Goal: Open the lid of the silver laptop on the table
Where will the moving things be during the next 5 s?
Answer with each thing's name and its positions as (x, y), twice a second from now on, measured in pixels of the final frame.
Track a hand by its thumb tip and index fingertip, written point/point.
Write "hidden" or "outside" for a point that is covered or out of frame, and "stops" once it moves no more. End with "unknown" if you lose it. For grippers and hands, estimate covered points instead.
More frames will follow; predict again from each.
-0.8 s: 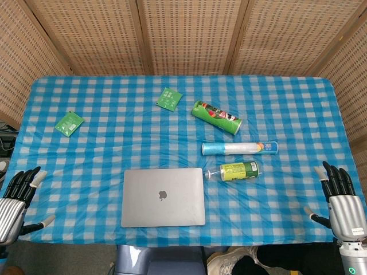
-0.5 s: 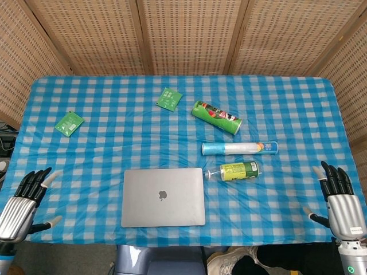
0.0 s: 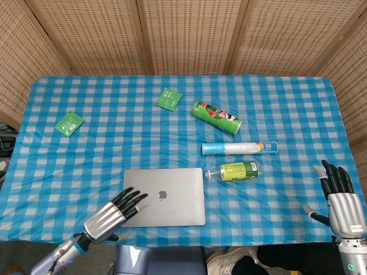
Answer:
silver laptop: (163, 197) (163, 197) (163, 197) (163, 197) (163, 197) (164, 193) (165, 186) (164, 179) (161, 175) (162, 171) (166, 172)
left hand: (127, 235)/(147, 205) (142, 232)/(166, 205) (156, 229)/(183, 205) (159, 230)/(187, 204) (161, 228)/(187, 204) (163, 224)/(186, 203) (162, 213)/(185, 194) (160, 195)/(181, 174) (157, 183)/(174, 155) (158, 180)/(168, 162) (164, 178)/(173, 161)
right hand: (304, 206)/(314, 166) (304, 207)/(314, 166) (304, 207)/(313, 166) (304, 206)/(315, 165) (305, 206)/(316, 165) (305, 206)/(315, 165) (305, 206)/(315, 165) (305, 206)/(316, 165) (304, 206)/(314, 165) (288, 209)/(285, 174) (250, 212)/(236, 198)

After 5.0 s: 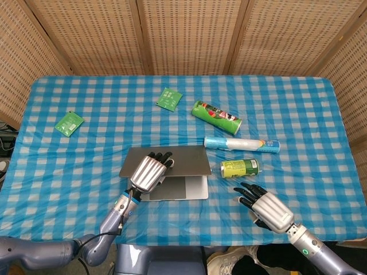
silver laptop: (166, 172) (167, 174) (167, 174) (166, 174) (167, 173) (167, 169) (167, 164) stops
left hand: (164, 178)/(173, 161) (165, 176)/(173, 161) (165, 174)/(173, 161) (163, 169)/(173, 151) (155, 156)/(168, 130) (145, 142)/(155, 115) (139, 130)/(148, 104) (136, 124)/(145, 98) (132, 123)/(143, 95) (108, 132)/(112, 95) (77, 147)/(70, 100)
right hand: (250, 212)/(236, 198) (227, 208)/(215, 195) (213, 205)/(201, 194) (210, 205)/(199, 196) (210, 205)/(200, 196) (210, 205)/(201, 197) (210, 205)/(201, 197) (211, 205)/(201, 197) (210, 200)/(199, 191) (227, 186)/(216, 170) (256, 178)/(248, 152)

